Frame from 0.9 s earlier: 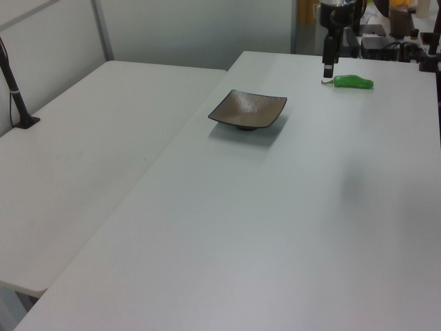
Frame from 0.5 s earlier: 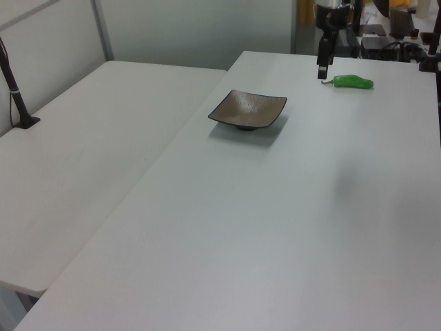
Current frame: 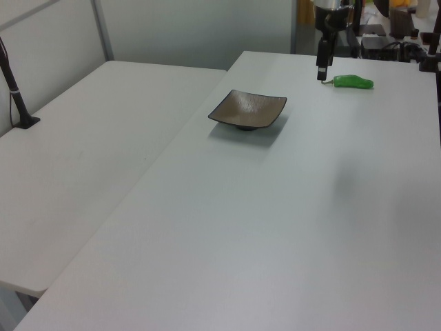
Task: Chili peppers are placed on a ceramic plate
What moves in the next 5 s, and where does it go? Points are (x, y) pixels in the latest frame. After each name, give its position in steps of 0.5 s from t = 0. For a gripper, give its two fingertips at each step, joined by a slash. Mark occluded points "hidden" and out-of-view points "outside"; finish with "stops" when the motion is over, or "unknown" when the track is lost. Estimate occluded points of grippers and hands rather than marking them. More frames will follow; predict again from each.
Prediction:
gripper: (328, 67)/(321, 80) (326, 63)/(321, 77) (321, 56)/(317, 72) (327, 44)/(322, 59) (325, 45)/(319, 61) (325, 51)/(318, 67) (334, 58)/(326, 74) (343, 61)/(336, 77) (346, 65)/(338, 81) (353, 66)/(346, 83) (354, 69)/(347, 86)

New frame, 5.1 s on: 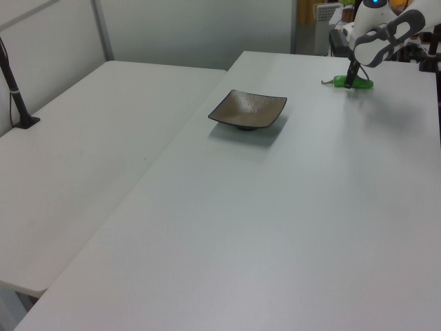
green chili pepper: (351, 82) (351, 82) (351, 81) (342, 79) (328, 69) (305, 71) (283, 73) (266, 83) (258, 105) (256, 109) (255, 110)
gripper: (354, 69)/(348, 86) (355, 74)/(350, 87) (354, 77)/(351, 85) (345, 76)/(342, 83) (330, 67)/(326, 73) (309, 72)/(303, 77) (287, 74)/(280, 76) (271, 86)/(263, 87) (266, 93)/(255, 96) (272, 87)/(254, 92) (300, 77)/(288, 86)

